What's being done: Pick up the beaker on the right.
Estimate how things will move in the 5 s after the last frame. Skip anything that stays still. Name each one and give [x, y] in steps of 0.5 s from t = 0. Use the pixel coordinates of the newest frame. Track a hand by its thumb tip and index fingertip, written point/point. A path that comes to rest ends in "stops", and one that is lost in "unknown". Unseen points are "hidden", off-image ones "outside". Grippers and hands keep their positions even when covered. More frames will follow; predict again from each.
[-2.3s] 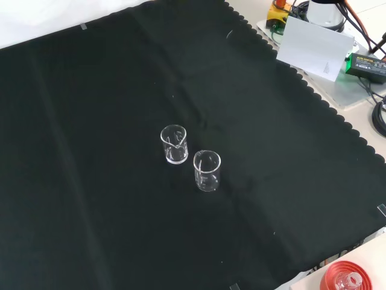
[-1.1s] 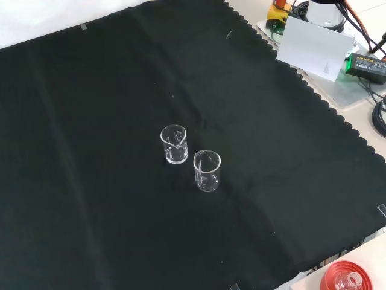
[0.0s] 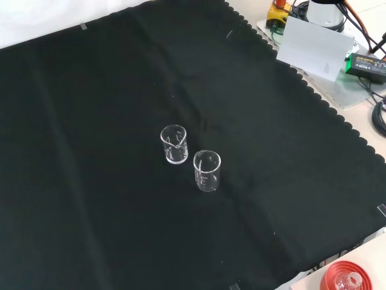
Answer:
white and black robot hand: outside [179, 14]/[136, 4] [179, 39]/[134, 33] [177, 51]/[133, 48] [176, 71]/[133, 74] [175, 81]/[133, 87] [175, 86]/[133, 94] [175, 93]/[133, 102] [176, 101]/[134, 112] [178, 108]/[137, 121] [182, 113]/[141, 127]

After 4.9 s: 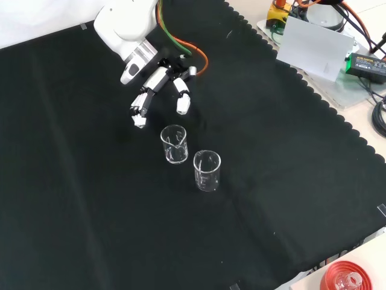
white and black robot hand: [182, 112]/[141, 126] [185, 115]/[144, 129] [188, 119]/[147, 132] [189, 122]/[149, 135] [189, 124]/[149, 137] [190, 126]/[149, 140] [191, 130]/[151, 144] [192, 134]/[154, 149] [194, 138]/[156, 153] [193, 140]/[156, 154] [193, 142]/[157, 155]

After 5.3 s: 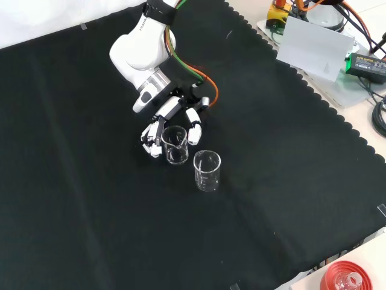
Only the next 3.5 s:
clear glass beaker: [176, 145] [176, 145] [176, 145] [176, 143] [176, 139] [174, 135] [174, 132] [174, 125]
white and black robot hand: [192, 143]/[157, 155] [192, 144]/[158, 156] [191, 145]/[159, 156] [191, 143]/[161, 153] [192, 141]/[163, 149] [191, 137]/[161, 144] [191, 134]/[160, 141] [191, 127]/[160, 135]

